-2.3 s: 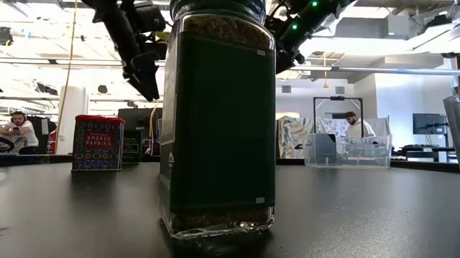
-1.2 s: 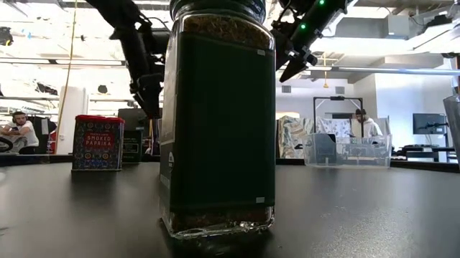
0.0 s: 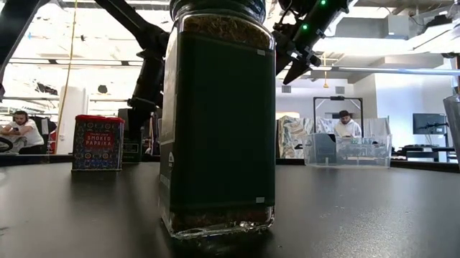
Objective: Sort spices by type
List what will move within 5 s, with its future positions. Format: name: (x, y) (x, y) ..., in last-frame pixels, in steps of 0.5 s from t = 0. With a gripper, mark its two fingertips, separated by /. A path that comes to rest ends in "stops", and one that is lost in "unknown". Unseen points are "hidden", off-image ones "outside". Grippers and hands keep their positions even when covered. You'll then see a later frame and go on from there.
robot's left gripper: (130, 137)/(130, 139) (124, 134)/(124, 135) (145, 107)/(146, 107) (193, 79)/(196, 75) (201, 76)/(205, 71) (210, 73)/(214, 69) (218, 70)/(221, 66) (220, 70)/(223, 65) (219, 70)/(223, 65) (216, 72)/(224, 65) (214, 52)/(220, 43)
robot's right gripper: (269, 79)/(284, 84) (279, 78)/(293, 83) (305, 88)/(318, 94) (282, 75)/(287, 88) (236, 58)/(235, 72) (223, 64)/(221, 77) (226, 68)/(224, 79) (228, 71)/(227, 81) (228, 72)/(227, 79) (229, 74)/(229, 81) (246, 68)/(245, 75)

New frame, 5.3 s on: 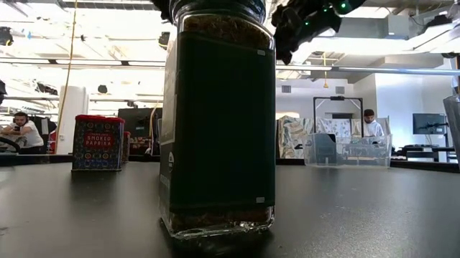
robot's left gripper: (212, 59)/(219, 50) (221, 51)/(228, 41) (229, 46)/(236, 37) (231, 44)/(236, 37) (233, 40)/(235, 37) (233, 41)/(236, 35) (234, 37)/(238, 28) (235, 35)/(239, 28) (236, 35)/(239, 28) (234, 44)/(237, 37) (229, 59)/(232, 54)
robot's right gripper: (258, 53)/(258, 59) (245, 33)/(245, 40) (240, 23)/(240, 31) (239, 17)/(238, 26) (239, 17)/(238, 25) (238, 15)/(237, 24) (235, 9)/(234, 18) (234, 5)/(232, 15) (233, 5)/(231, 17) (238, 15)/(237, 31) (247, 20)/(247, 37)

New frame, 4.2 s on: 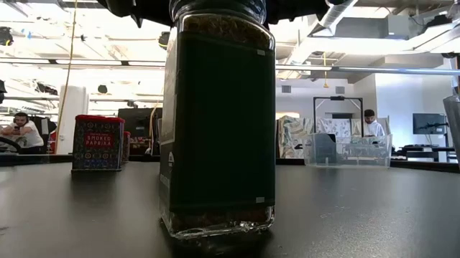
robot's left gripper: (236, 35)/(239, 29) (232, 49)/(236, 43) (224, 67)/(228, 62) (213, 82)/(218, 77) (211, 85)/(214, 81) (211, 85)/(213, 83) (215, 76)/(217, 74) stops
robot's right gripper: (234, 8)/(233, 20) (240, 16)/(239, 34) (244, 9)/(242, 27) (224, 25)/(220, 35) (217, 46)/(213, 50) (220, 46)/(215, 51) (219, 46)/(214, 52) (218, 47)/(215, 51) (218, 48)/(216, 51) (219, 49)/(217, 52) (229, 59)/(228, 63)

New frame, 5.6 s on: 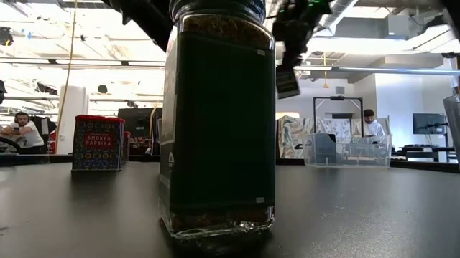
dark green spice tin: (285, 82) (314, 97) (344, 113) (355, 126) (359, 140) (354, 143) stops
robot's left gripper: (208, 80)/(212, 80) (205, 82)/(209, 83) (207, 79)/(210, 82) (206, 81)/(208, 84) stops
robot's right gripper: (280, 71)/(280, 76) (335, 79)/(338, 82) (341, 102)/(343, 102) (347, 122)/(348, 120) (349, 133)/(347, 130) (346, 137)/(345, 135) (345, 138)/(343, 135) (345, 138)/(343, 135) (345, 138)/(343, 135) (348, 138)/(345, 134) (350, 138)/(347, 135)

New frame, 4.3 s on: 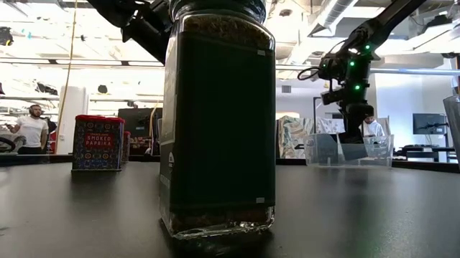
robot's left gripper: (204, 83)/(204, 83) (204, 83)/(204, 83) (204, 83)/(204, 83) (204, 83)/(204, 83) (204, 83)/(204, 83) (204, 82)/(205, 82) (189, 71)/(190, 68) (172, 59)/(172, 51) (151, 61)/(154, 50) (150, 66)/(152, 52) (150, 66)/(152, 52)
robot's right gripper: (348, 138)/(346, 134) (350, 138)/(347, 135) (350, 138)/(348, 135) (350, 139)/(348, 135) (343, 127)/(342, 123) (337, 92)/(349, 92) (322, 76)/(335, 81) (306, 72)/(314, 79) (325, 47)/(328, 57) (319, 61)/(323, 70) (312, 59)/(318, 69)

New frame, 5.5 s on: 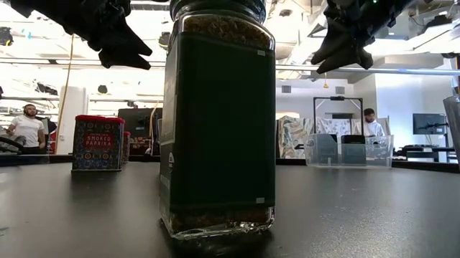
smoked paprika tin with red lid: (98, 143) (98, 143) (98, 143) (98, 143) (98, 143) (98, 143) (98, 143) (99, 143) (100, 143) (101, 143) (105, 135)
robot's left gripper: (151, 65)/(151, 53) (151, 65)/(151, 53) (123, 97)/(123, 85) (102, 115)/(100, 104) (97, 115)/(94, 105) (99, 115)/(97, 105) (93, 112)/(90, 105) (94, 118)/(90, 113) (97, 123)/(93, 119) (97, 133)/(94, 132) (99, 128)/(95, 128)

